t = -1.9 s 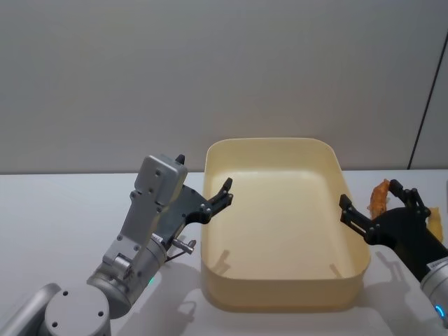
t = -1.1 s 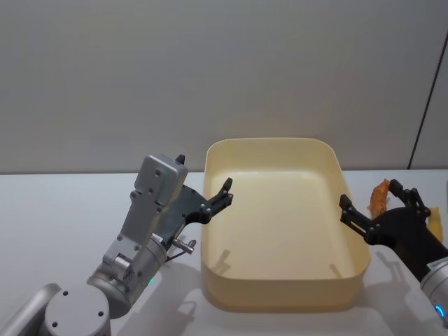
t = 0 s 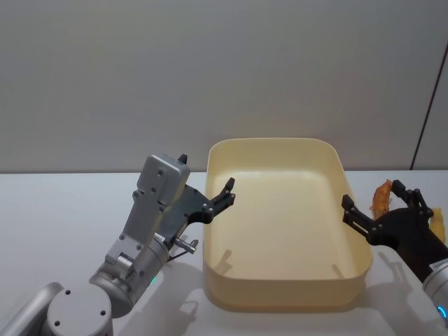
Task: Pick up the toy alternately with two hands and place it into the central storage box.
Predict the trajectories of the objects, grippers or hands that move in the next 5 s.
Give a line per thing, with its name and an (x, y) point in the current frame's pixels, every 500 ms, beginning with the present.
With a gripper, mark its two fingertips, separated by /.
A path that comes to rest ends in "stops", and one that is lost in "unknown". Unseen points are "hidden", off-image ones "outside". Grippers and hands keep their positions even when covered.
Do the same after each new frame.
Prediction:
yellow toy cow: (431, 236) (431, 236) (431, 236) (431, 236) (431, 236) (430, 235) (430, 234) (429, 232) (410, 206) (381, 187) (306, 221)
robot's right gripper: (344, 196)/(390, 182) (360, 199)/(408, 185) (406, 199)/outside (412, 214)/outside (406, 233)/outside (411, 235)/outside (411, 233)/(442, 227) (415, 232)/(434, 228) (409, 213)/(429, 208) (371, 180)/(389, 173) (303, 172)/(322, 161)

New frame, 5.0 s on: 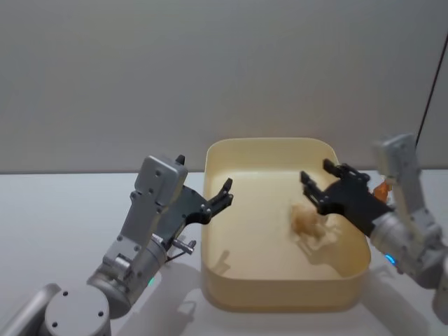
orange toy tiger: (379, 206) (379, 206) (379, 206) (379, 206) (379, 206) (379, 206) (379, 206) (379, 206) (379, 202) (381, 197) (384, 167)
robot's right gripper: (303, 172)/(322, 161) (267, 175)/(301, 154) (285, 171)/(322, 150) (338, 166)/(379, 149) (369, 187)/(411, 172) (374, 198)/(415, 185) (364, 198)/(404, 187) (360, 196)/(394, 186) (366, 193)/(383, 188) (371, 190)/(383, 186) (372, 160)/(384, 156)

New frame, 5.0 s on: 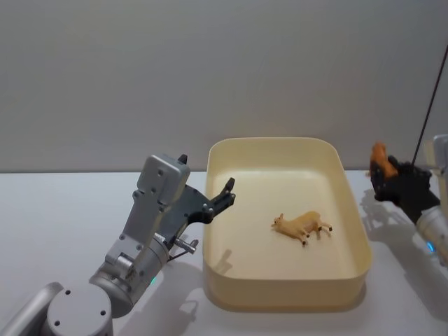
orange toy tiger: (384, 167) (354, 139) (303, 141) (254, 191) (245, 203) stops
robot's left gripper: (180, 159)/(225, 181) (180, 159)/(225, 181) (180, 159)/(225, 181) (180, 159)/(225, 181) (180, 159)/(225, 181) (180, 159)/(225, 181) (175, 161)/(220, 181) (148, 170)/(195, 183) (128, 196)/(174, 205) (130, 211)/(174, 220) (134, 217)/(177, 224)
robot's right gripper: (372, 160)/(384, 156) (346, 128)/(358, 123) (292, 131)/(303, 126) (260, 141)/(283, 128) (282, 128)/(317, 112) (323, 126)/(362, 113) (337, 126)/(377, 114) (341, 127)/(381, 115) stops

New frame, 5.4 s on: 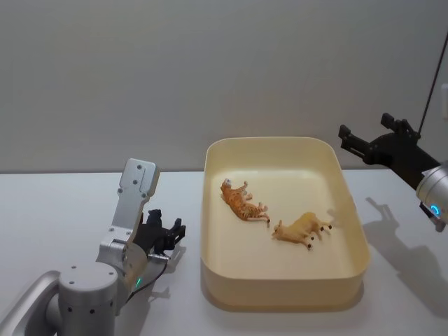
black toy panther: (154, 234) (157, 224) (159, 214) (164, 196) (175, 141) (189, 95) (213, 95) (235, 122) (250, 220) (275, 253) (286, 260)
robot's left gripper: (139, 219)/(174, 225) (149, 221)/(165, 224) (151, 220)/(163, 222) (148, 185)/(160, 187) (154, 125)/(166, 127) (181, 82)/(193, 84) (208, 77)/(219, 80) (232, 94)/(242, 99) (244, 115)/(257, 126) (240, 120)/(263, 141) (239, 122)/(263, 146)

